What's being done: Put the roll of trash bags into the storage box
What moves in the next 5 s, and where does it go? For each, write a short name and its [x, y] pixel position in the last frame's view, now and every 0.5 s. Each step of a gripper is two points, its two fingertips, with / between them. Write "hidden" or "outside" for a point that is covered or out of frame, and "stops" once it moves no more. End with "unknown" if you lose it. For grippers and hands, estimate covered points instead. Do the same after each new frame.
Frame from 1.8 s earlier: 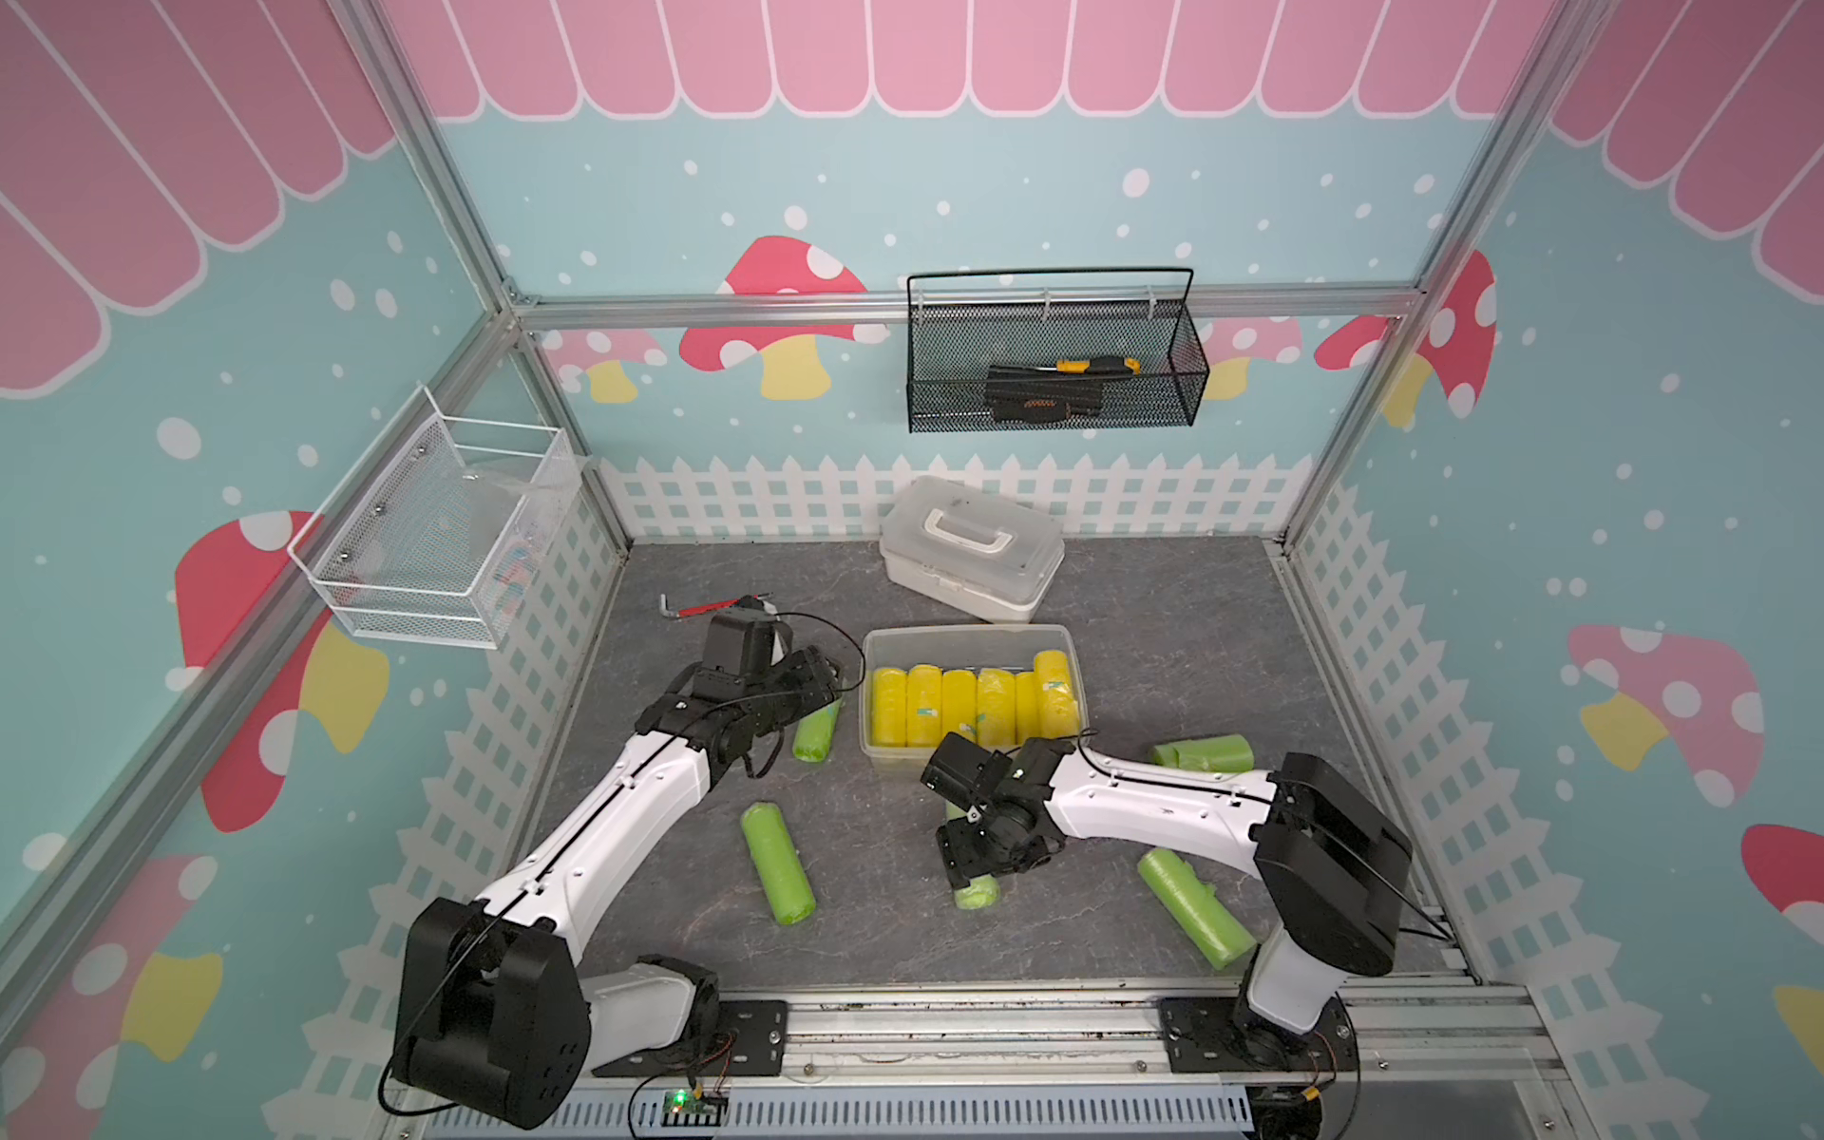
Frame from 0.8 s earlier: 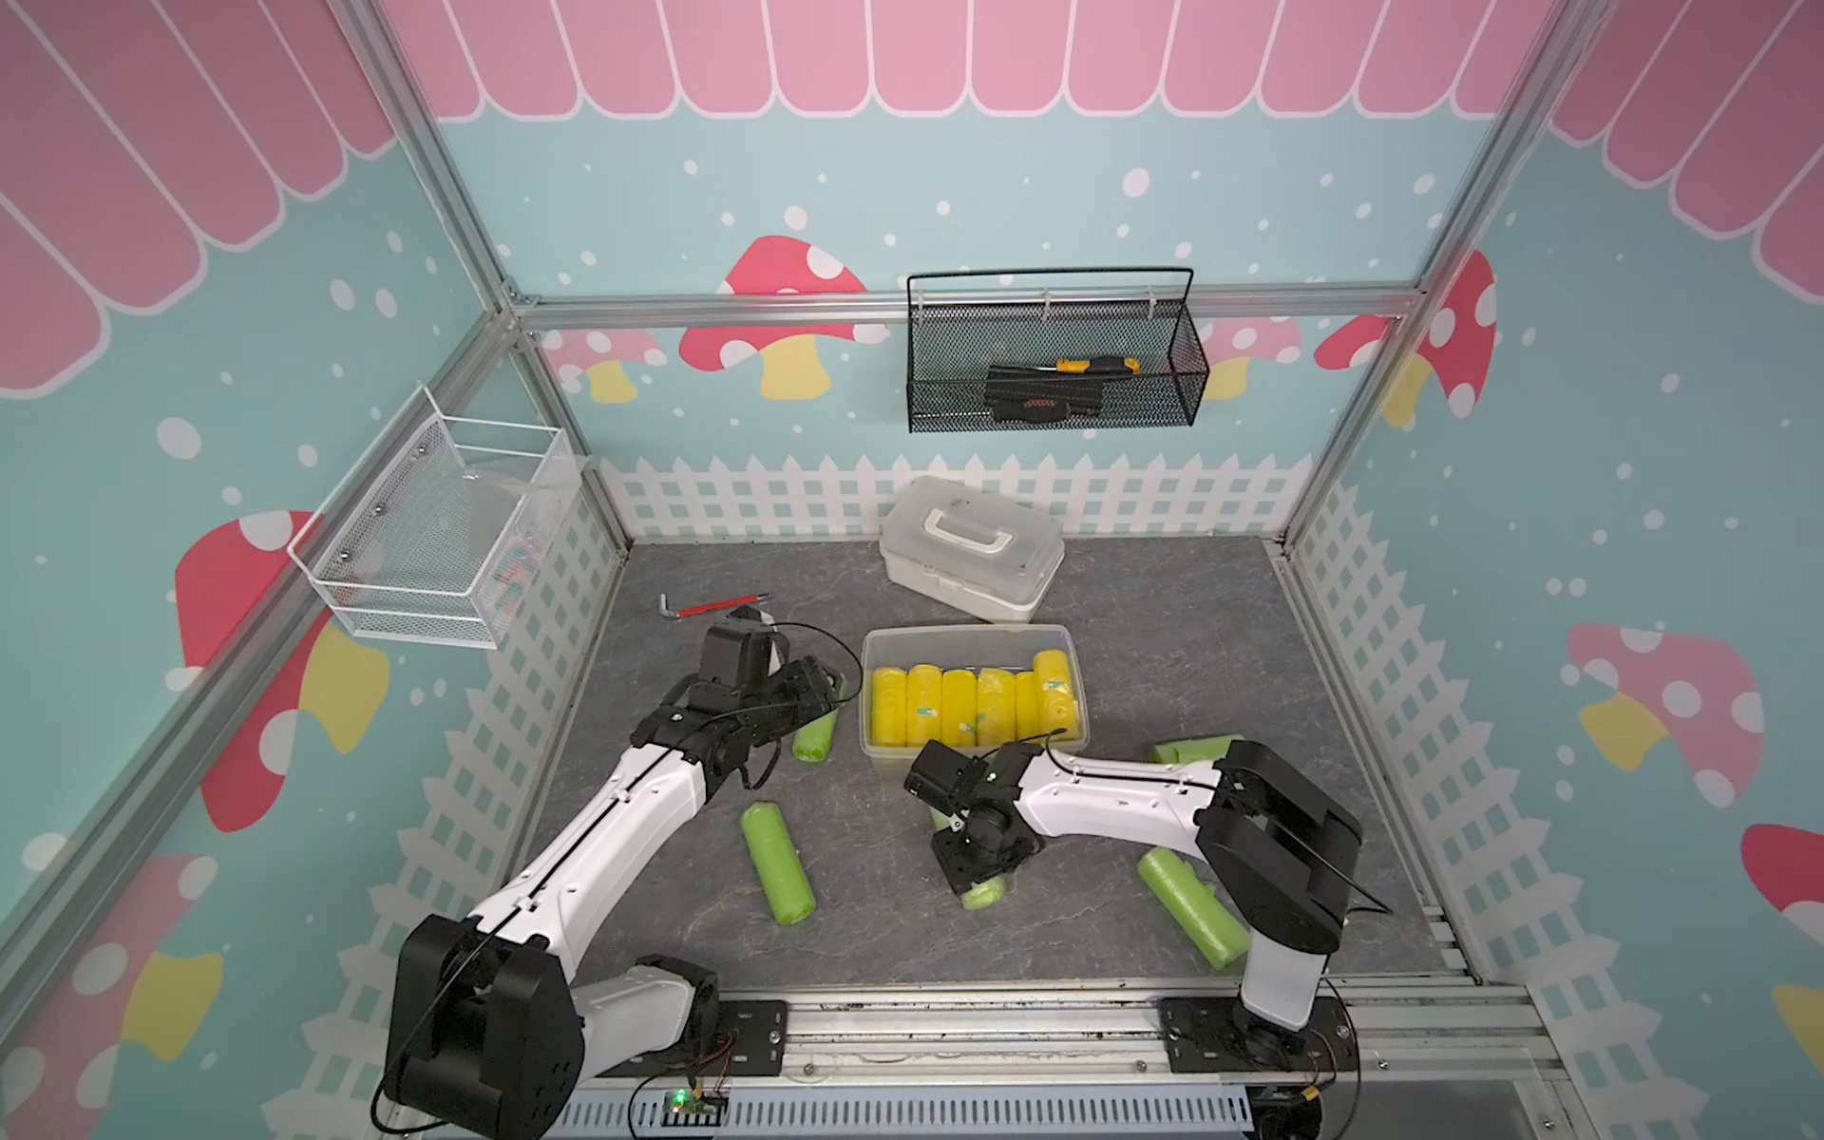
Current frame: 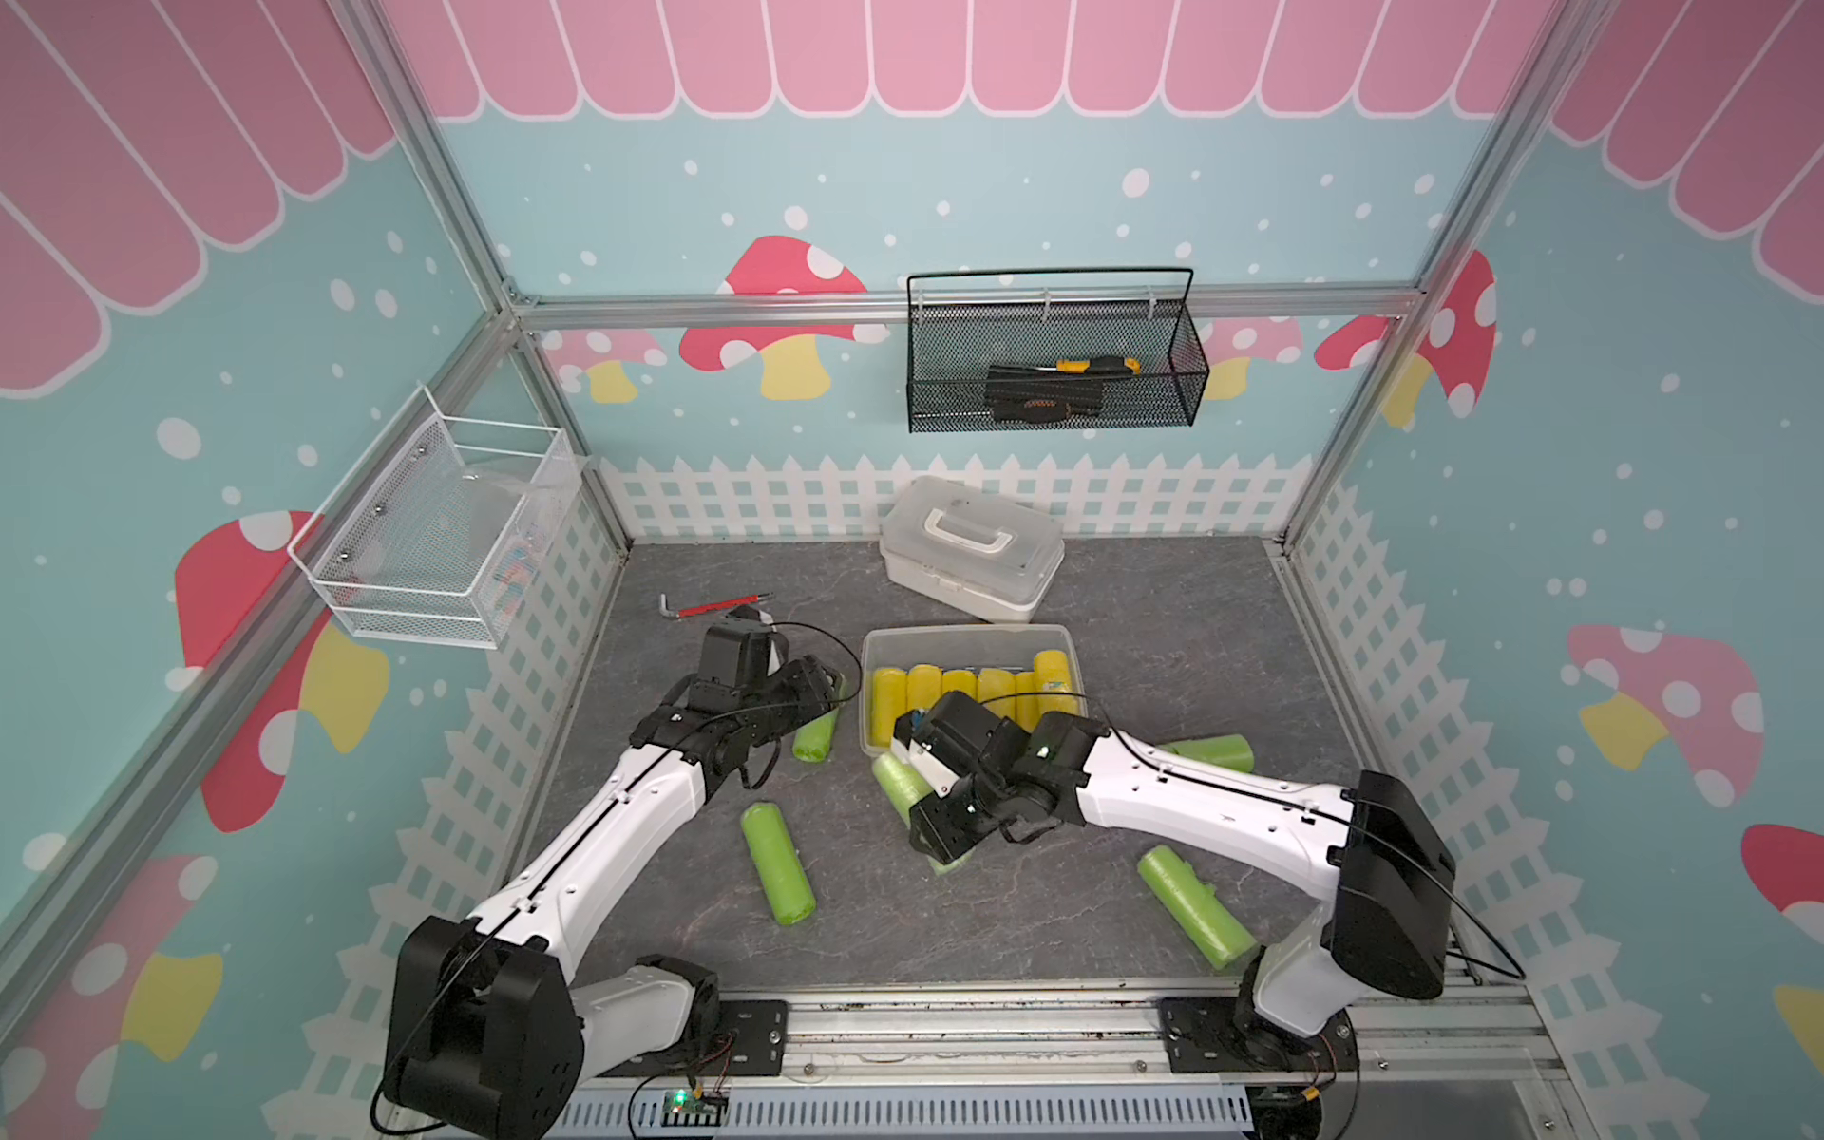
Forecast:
pale green trash bag roll: [923, 809] [923, 661] [901, 682] [891, 691] stops
robot's right gripper: [915, 841]/[943, 821] [906, 687]/[933, 682] [882, 710]/[906, 712] [870, 706]/[899, 710] [865, 714]/[902, 718] [874, 714]/[910, 714] [875, 709]/[906, 708] [872, 706]/[902, 705] [883, 699]/[915, 697] [1024, 657]/[1069, 656] [1133, 745]/[1197, 778]

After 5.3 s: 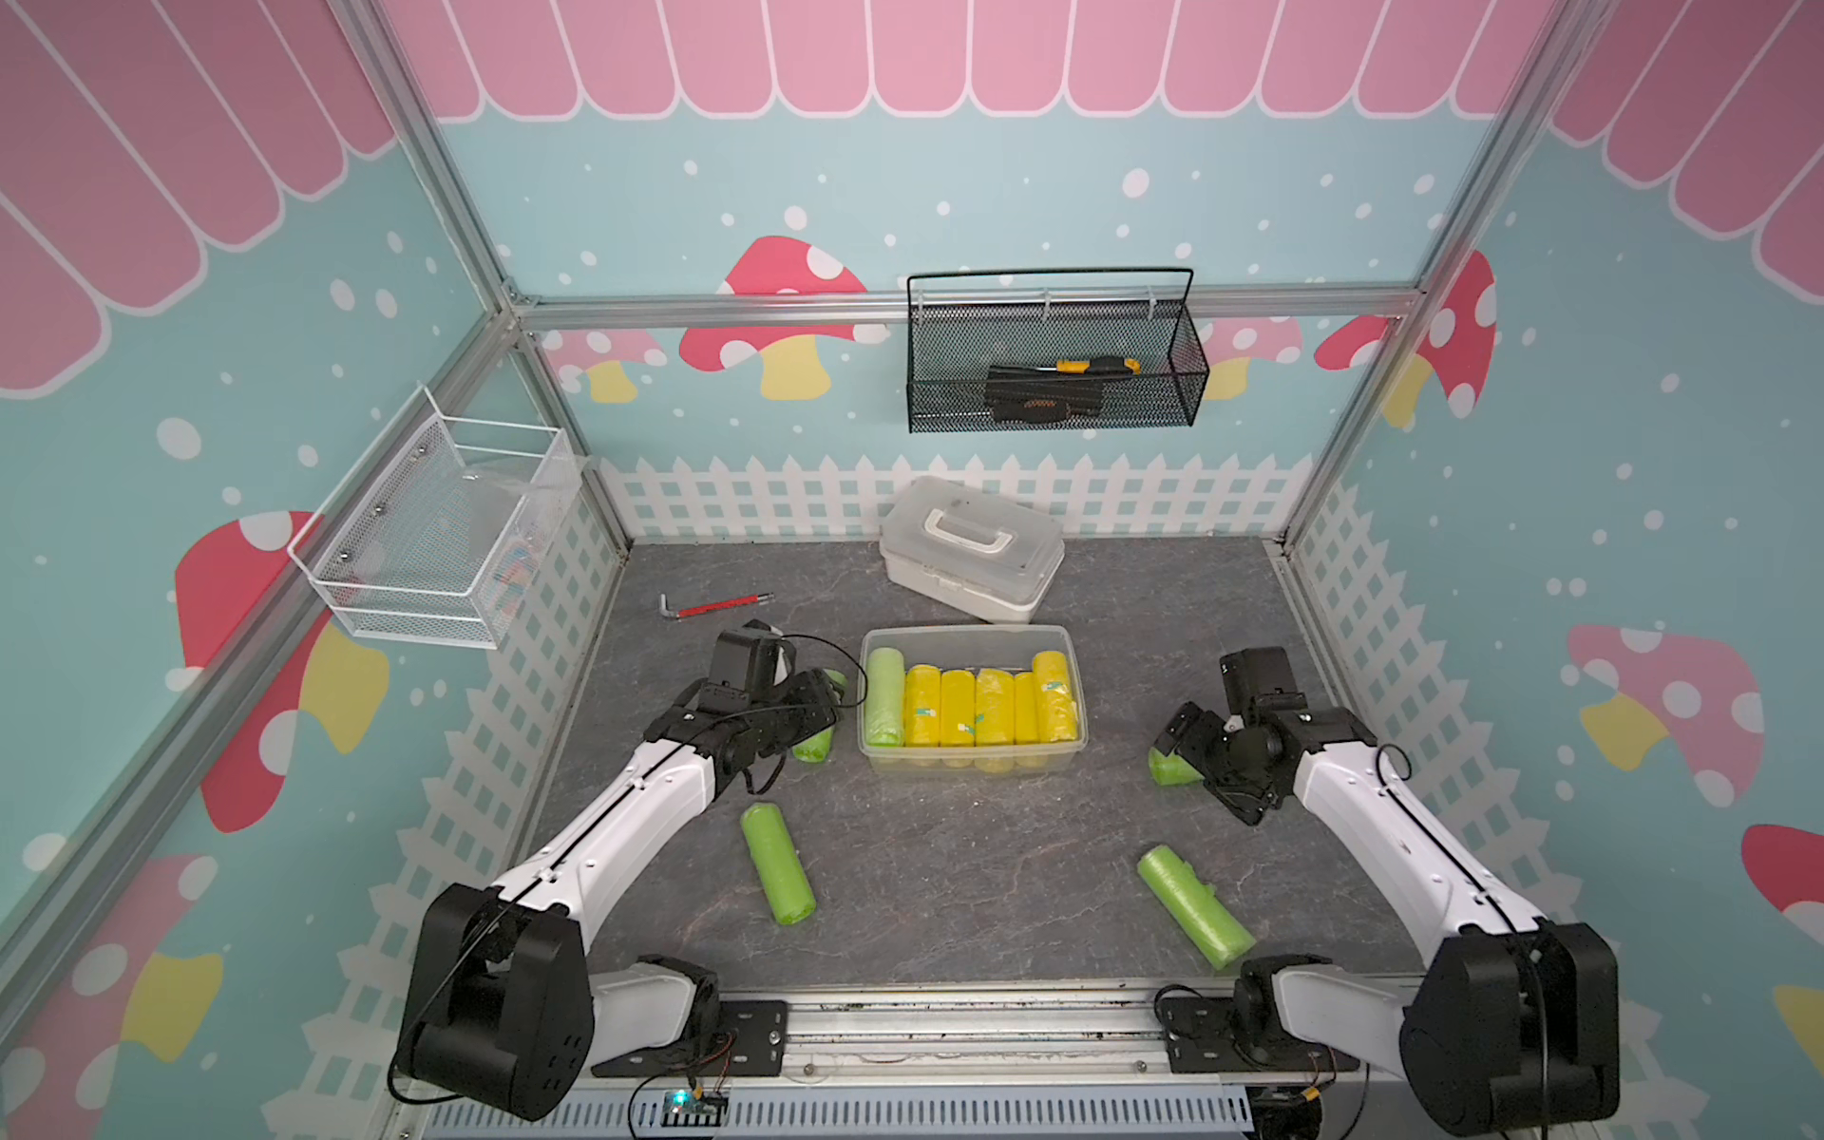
green trash bag roll: [1200, 758] [1200, 758] [1200, 758] [1200, 758] [1198, 754] [1196, 747] [1196, 720] [1147, 668] [1019, 652] [947, 681] [927, 693]
robot's right gripper: [1162, 744]/[1220, 795] [1179, 743]/[1223, 805] [1178, 738]/[1216, 798] [1176, 740]/[1212, 788] [1175, 742]/[1207, 776] [1173, 740]/[1199, 761] [1178, 735]/[1205, 751] [1141, 658]/[1167, 668] [1000, 658]/[1023, 661] [927, 688]/[949, 690] [912, 697]/[933, 700]

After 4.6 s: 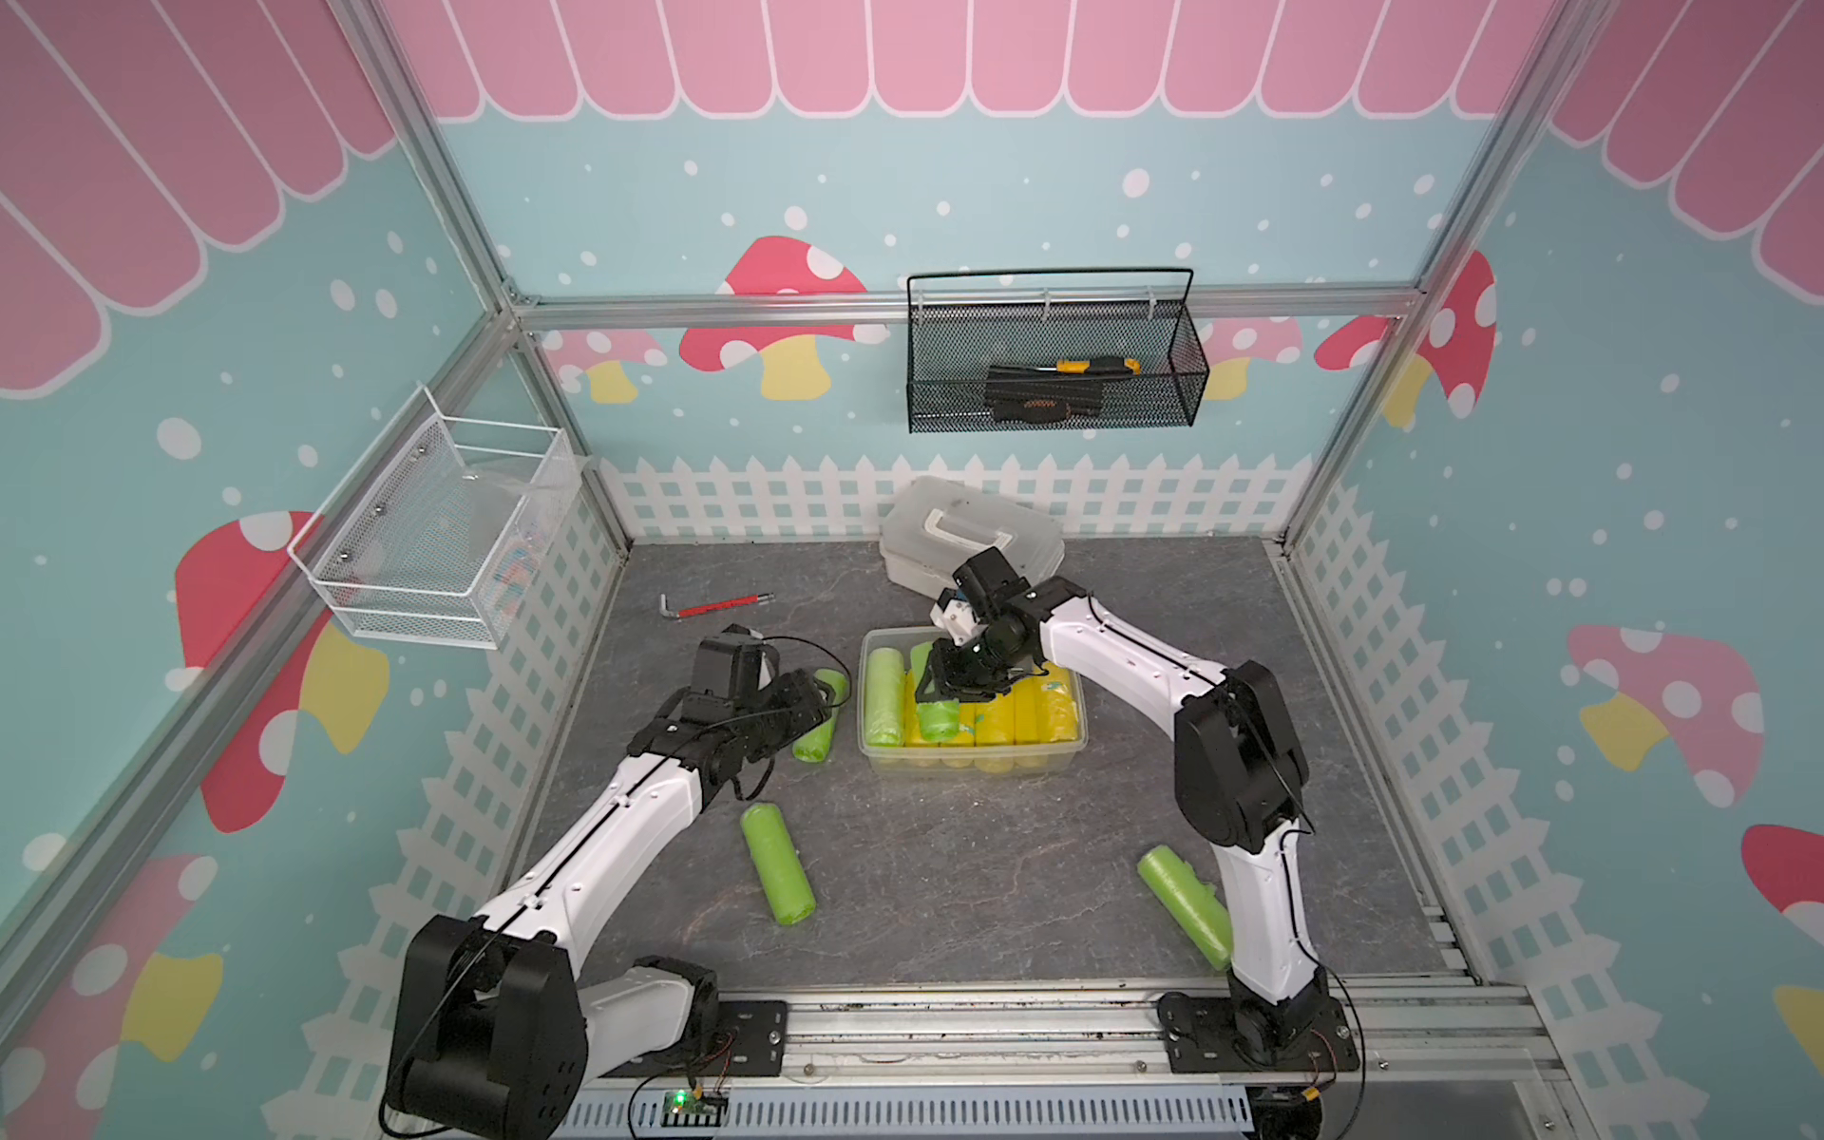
robot's right gripper: [920, 696]/[942, 698] [910, 697]/[931, 701] [904, 706]/[930, 710] [900, 704]/[933, 709] [901, 703]/[936, 707] [909, 694]/[943, 698] [916, 693]/[937, 696] [917, 694]/[936, 697] [920, 692]/[940, 695] [945, 667]/[966, 670] [989, 665]/[1012, 668]

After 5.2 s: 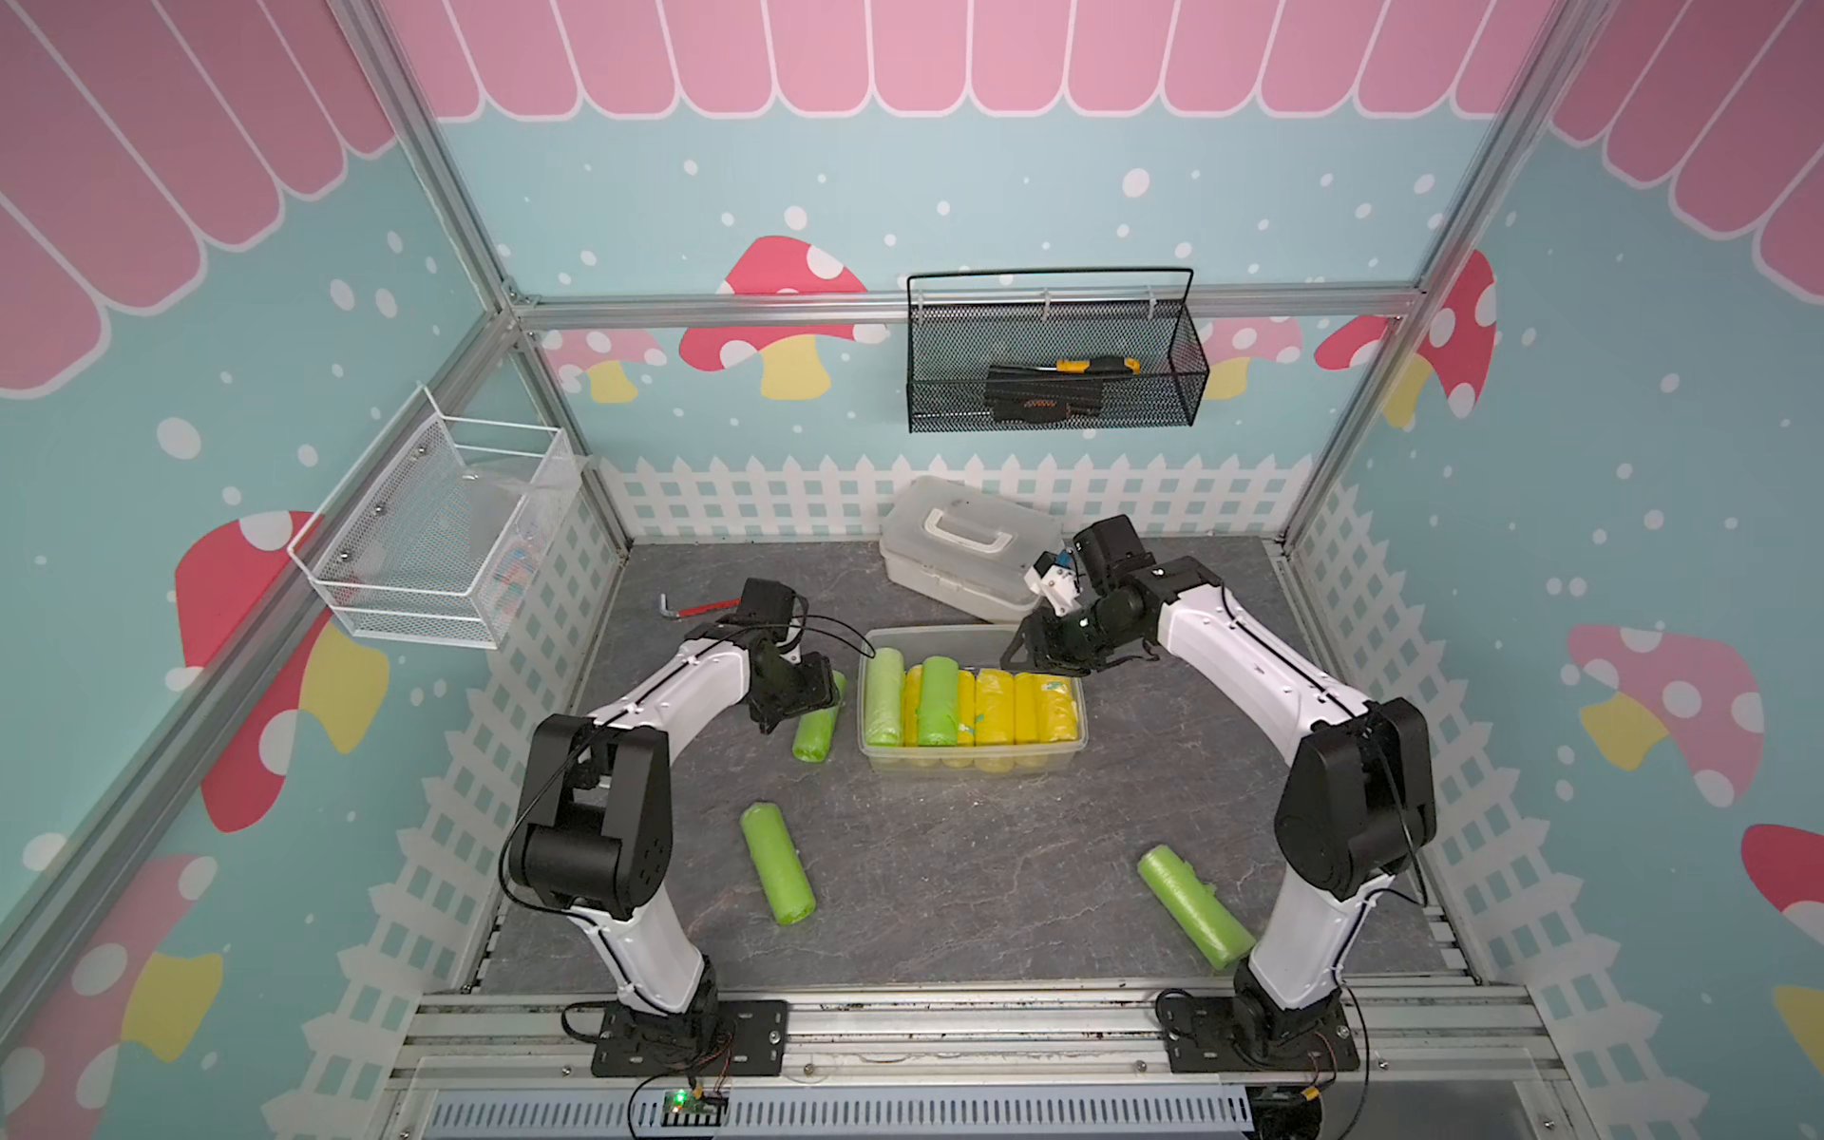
green trash bag roll: [818, 715] [818, 715] [821, 715] [815, 678] [893, 677] [972, 675] [976, 686] stops
robot's left gripper: [798, 709]/[837, 697] [798, 715]/[841, 711] [808, 722]/[837, 721] [804, 683]/[833, 680] [900, 649]/[928, 647] [969, 679]/[996, 677] [966, 693]/[994, 689] [962, 694]/[997, 689] [959, 677]/[997, 671] [930, 666]/[970, 658] [872, 698]/[915, 687]
robot's right gripper: [1003, 664]/[1026, 668] [1020, 667]/[1042, 671] [1028, 674]/[1052, 679] [1039, 675]/[1062, 680] [1042, 673]/[1065, 679] [1054, 675]/[1077, 681] [1078, 673]/[1101, 681] [1089, 684]/[1115, 691] [1104, 689]/[1153, 690] [1120, 734]/[1178, 718] [1120, 737]/[1177, 719]

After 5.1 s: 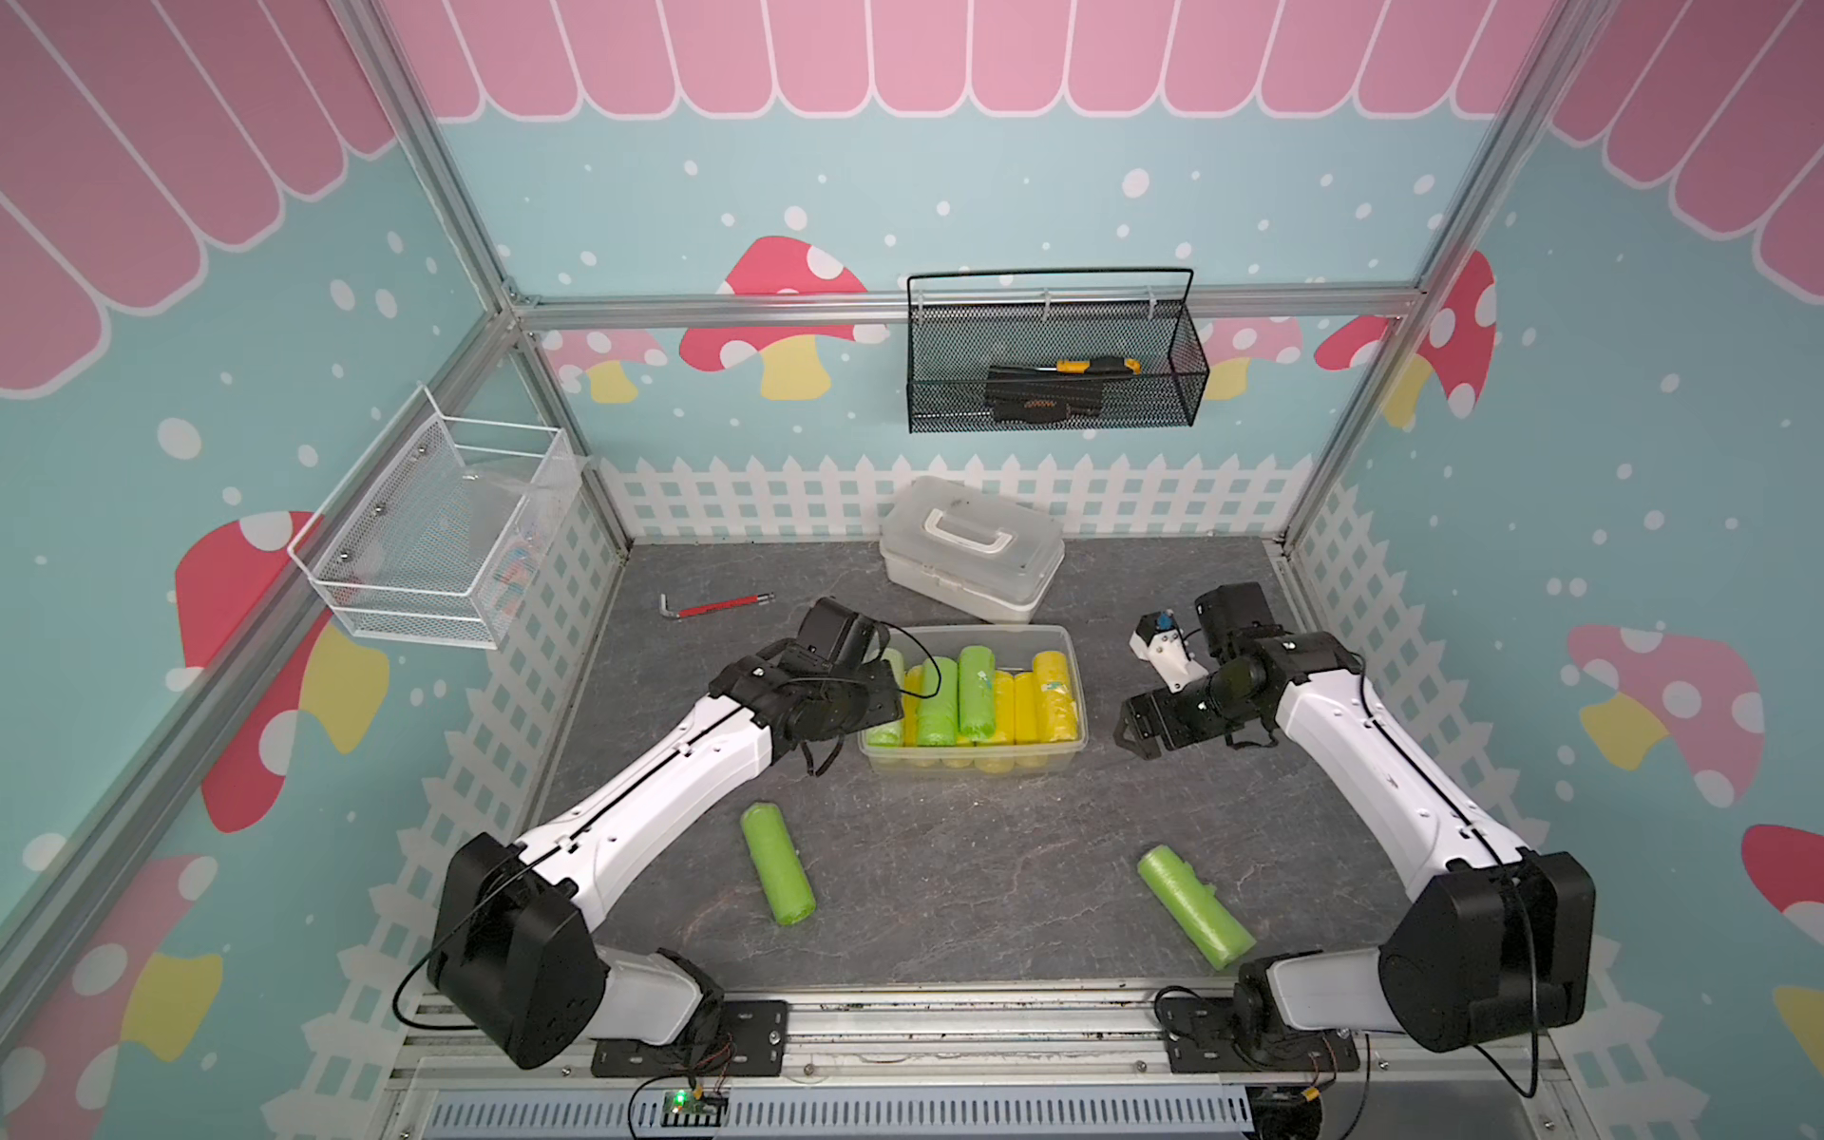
green trash bag roll: [778, 864] [778, 864] [778, 864] [780, 862] [795, 836] [854, 734] [976, 672] [1008, 678] [1013, 691] stops
robot's left gripper: [855, 707]/[898, 694] [770, 810]/[816, 790] [751, 847]/[798, 826] [754, 874]/[798, 854] [778, 855]/[804, 843] [846, 723]/[871, 716] [975, 665]/[999, 664] [1009, 683]/[1032, 682] stops
robot's right gripper: [1119, 738]/[1176, 720] [1112, 740]/[1167, 722] [1110, 736]/[1165, 719] [1111, 737]/[1165, 720] [1114, 737]/[1165, 721] [1114, 734]/[1165, 718] [1123, 737]/[1173, 718] [1130, 740]/[1182, 717] [1121, 774]/[1165, 737] [1126, 829]/[1154, 770] [1153, 866]/[1173, 803]

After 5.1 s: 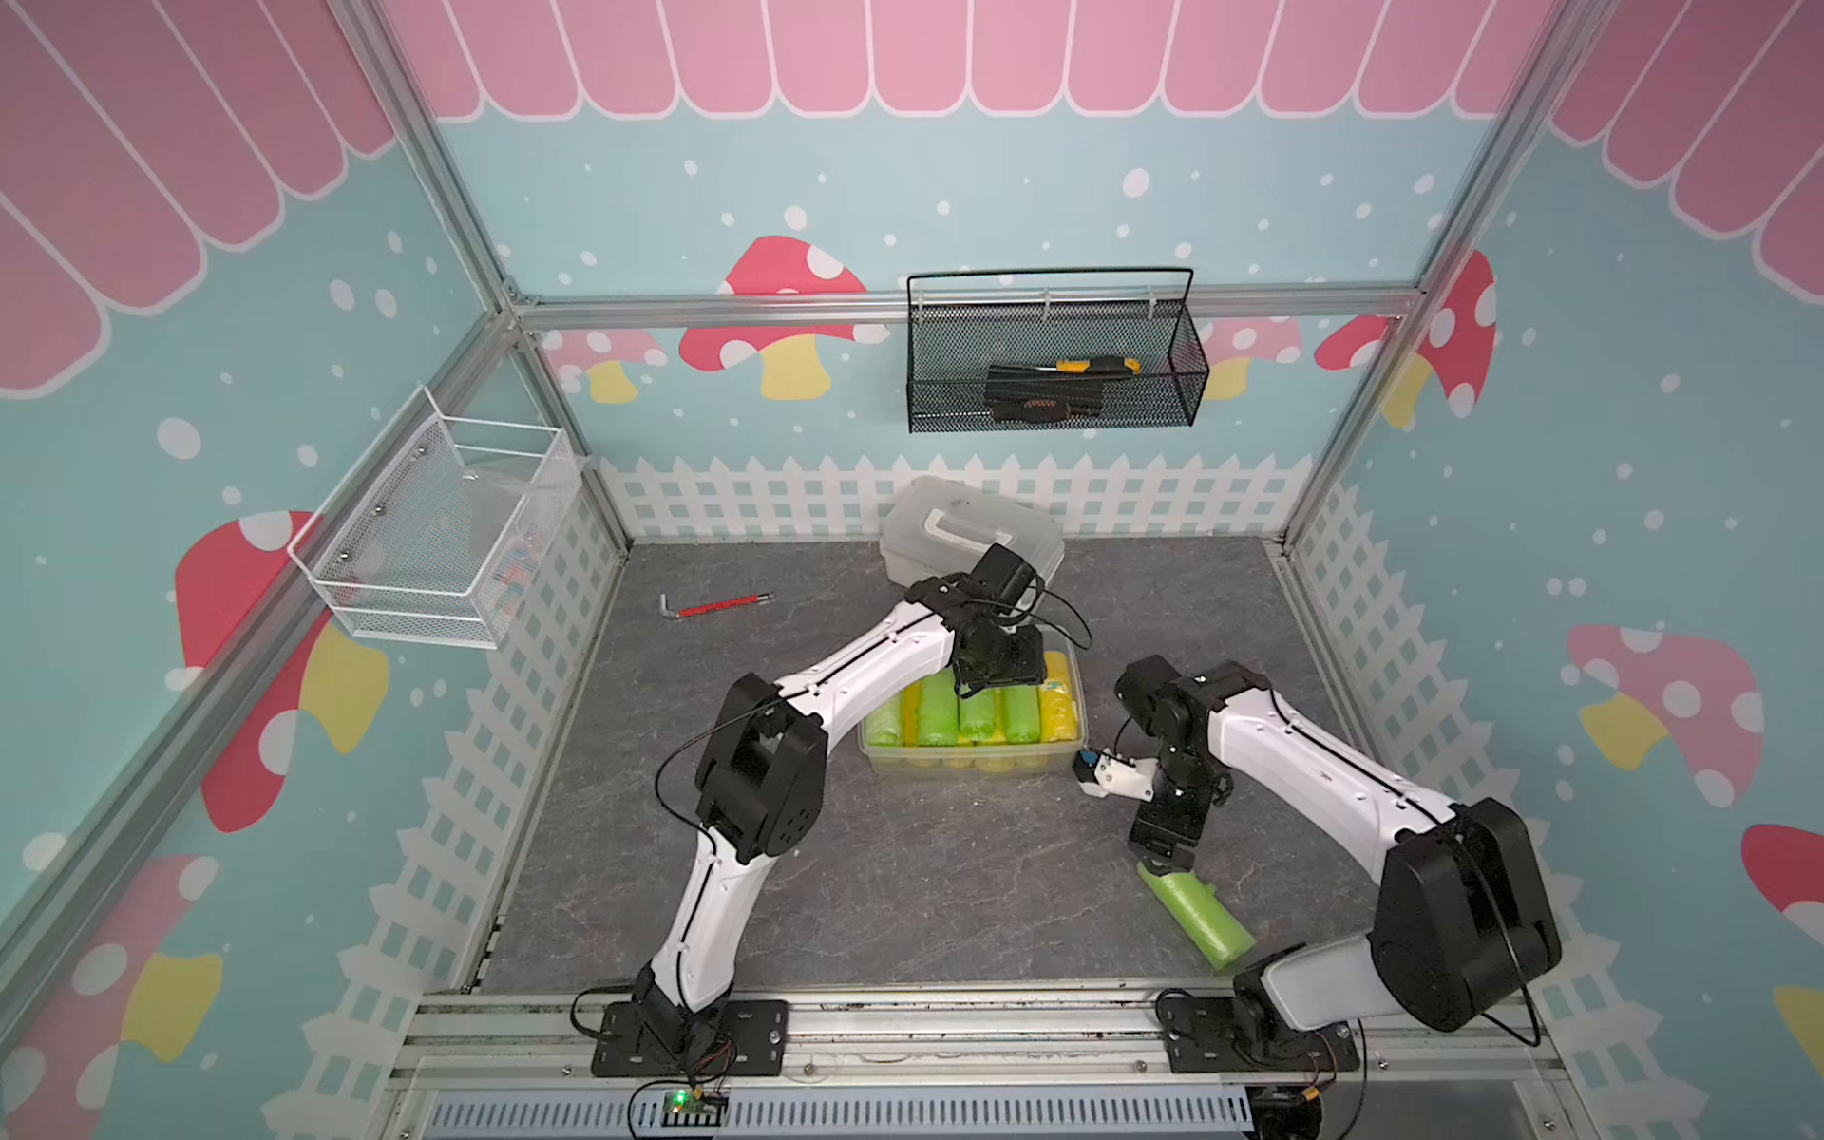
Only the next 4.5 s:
green trash bag roll: [1194, 906] [1194, 906] [1194, 906] [1201, 904] [1137, 872] [1097, 854] [1091, 857] [1090, 846] [1071, 815] [981, 713]
robot's left gripper: [1008, 677]/[1045, 674] [1008, 623]/[1047, 618] [974, 621]/[1013, 613] [962, 621]/[1000, 612] [954, 619]/[993, 610] [947, 619]/[985, 608] [944, 616]/[982, 605] [940, 622]/[979, 611] [892, 620]/[930, 606] [830, 634]/[866, 616]
robot's right gripper: [1156, 871]/[1175, 807] [1165, 897]/[1183, 833] [1165, 905]/[1178, 848] [1162, 899]/[1169, 866] [1097, 863]/[1101, 834] [1051, 863]/[1057, 826] [1077, 901]/[1085, 833] [1084, 885]/[1093, 840] [1067, 834]/[1077, 802] [965, 716]/[984, 689]

